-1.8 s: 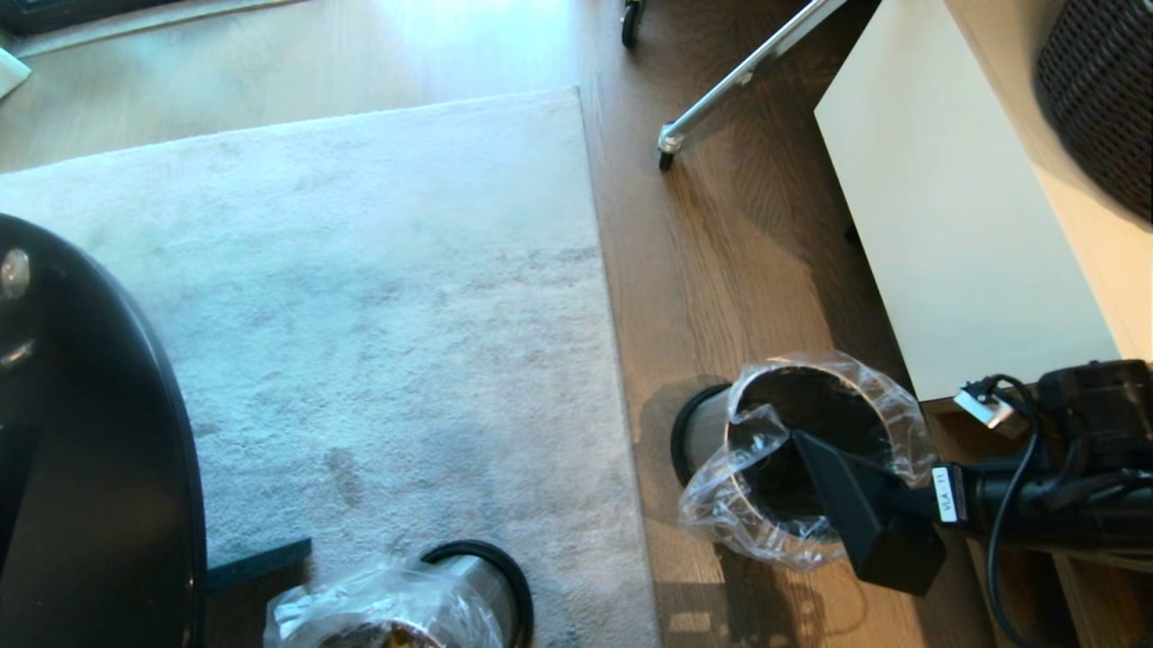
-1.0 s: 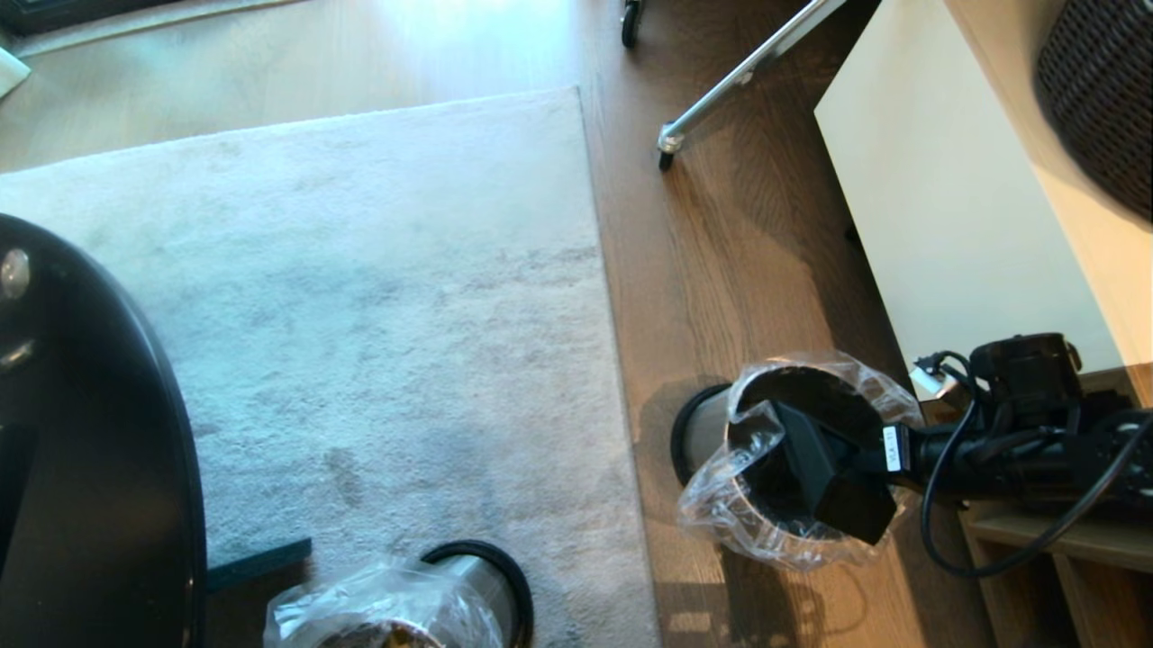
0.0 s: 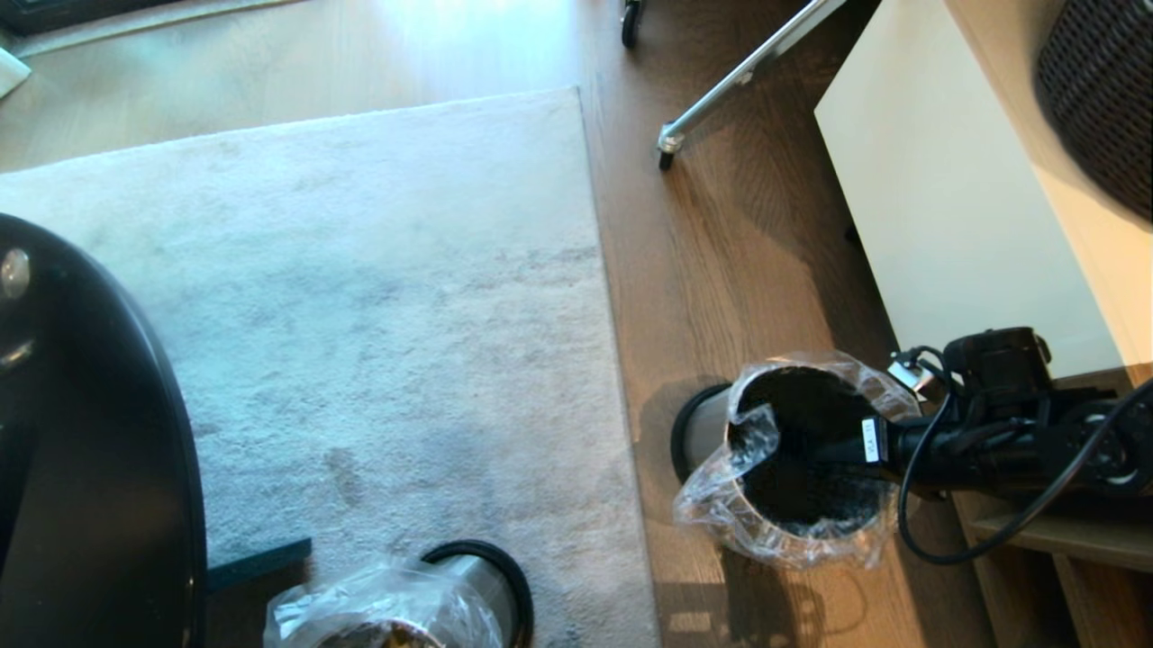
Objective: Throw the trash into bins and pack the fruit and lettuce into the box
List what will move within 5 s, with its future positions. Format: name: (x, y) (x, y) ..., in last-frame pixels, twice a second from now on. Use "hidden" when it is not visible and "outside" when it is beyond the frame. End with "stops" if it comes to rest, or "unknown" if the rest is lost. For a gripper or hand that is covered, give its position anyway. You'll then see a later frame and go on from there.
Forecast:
small black box: (814, 472) (779, 450) (774, 447) stops
robot's right gripper: (834, 456) (838, 448) (854, 423) (886, 403) (938, 414) (1017, 481) (1125, 571) outside outside stops

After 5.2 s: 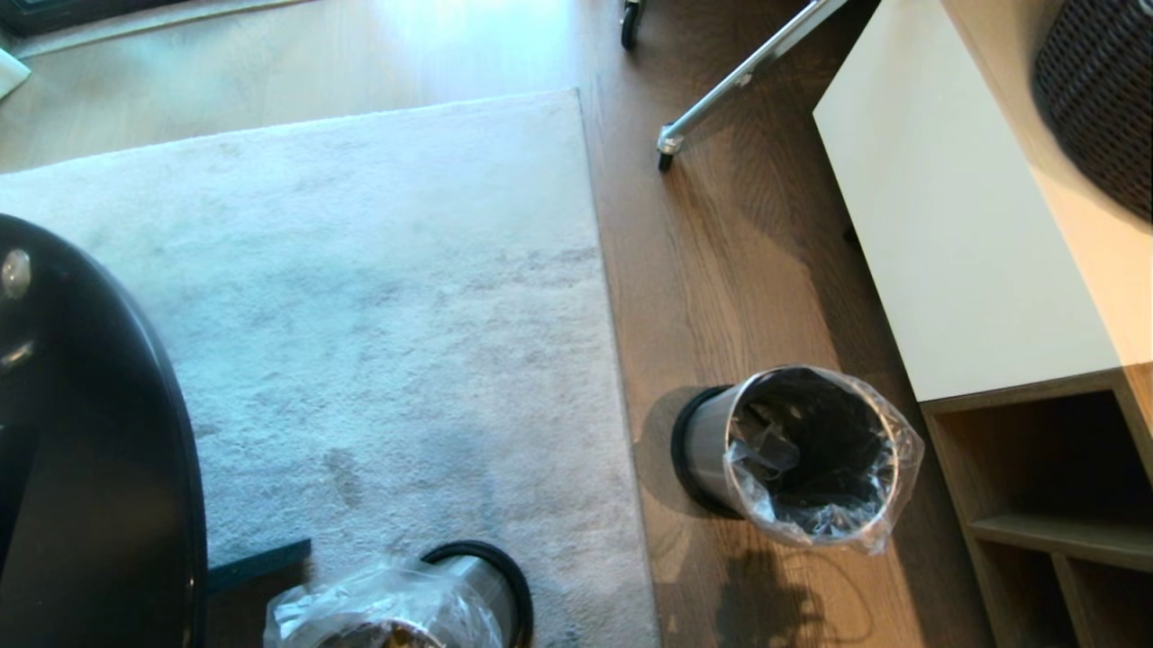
small black box: (771, 445) (771, 445) (771, 445) (765, 408) (760, 358) hidden hidden hidden hidden hidden hidden
coiled black cable: hidden hidden hidden hidden hidden hidden hidden (5, 575) (5, 562) (8, 560) (25, 556)

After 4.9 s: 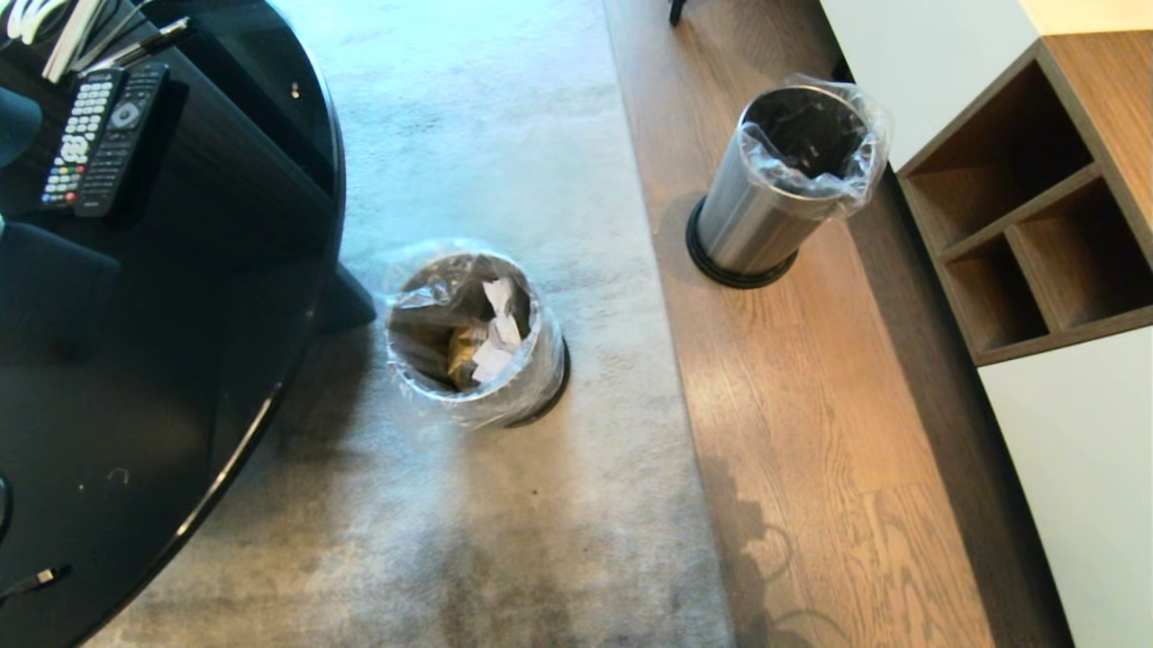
coiled black cable: (13, 556) (61, 555) (79, 558) stops
robot's left gripper: outside outside outside outside outside outside (5, 635) outside outside outside outside

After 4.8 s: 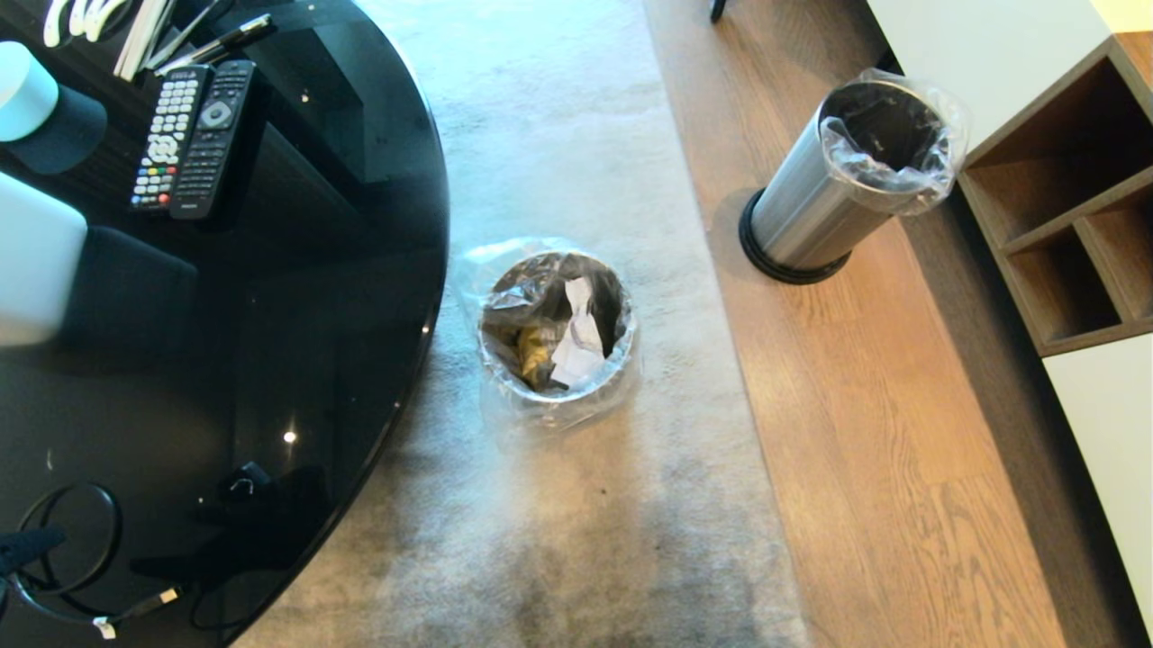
robot's left gripper: outside outside outside outside outside outside (3, 612) (11, 604) stops

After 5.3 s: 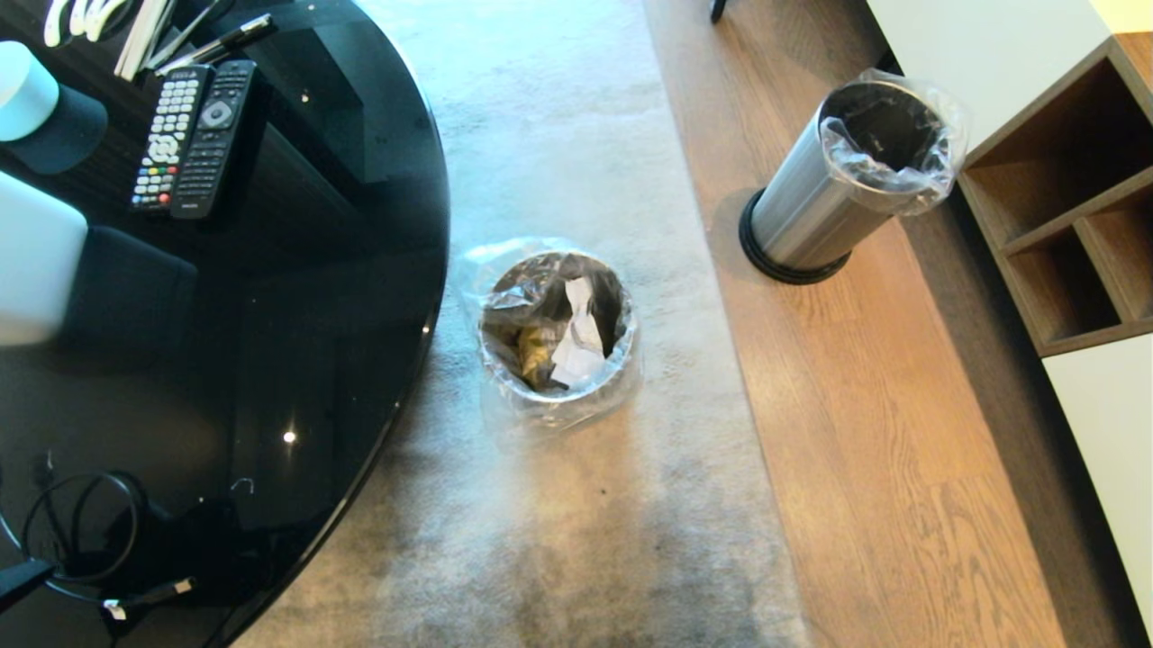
coiled black cable: (81, 545) (74, 529) (95, 497) (209, 474) (315, 513) (292, 558) (251, 576) (172, 593) (106, 603) (62, 603) (54, 605)
robot's left gripper: (12, 601) outside (3, 553) (120, 519) (238, 543) (209, 589) (165, 632) outside outside outside outside

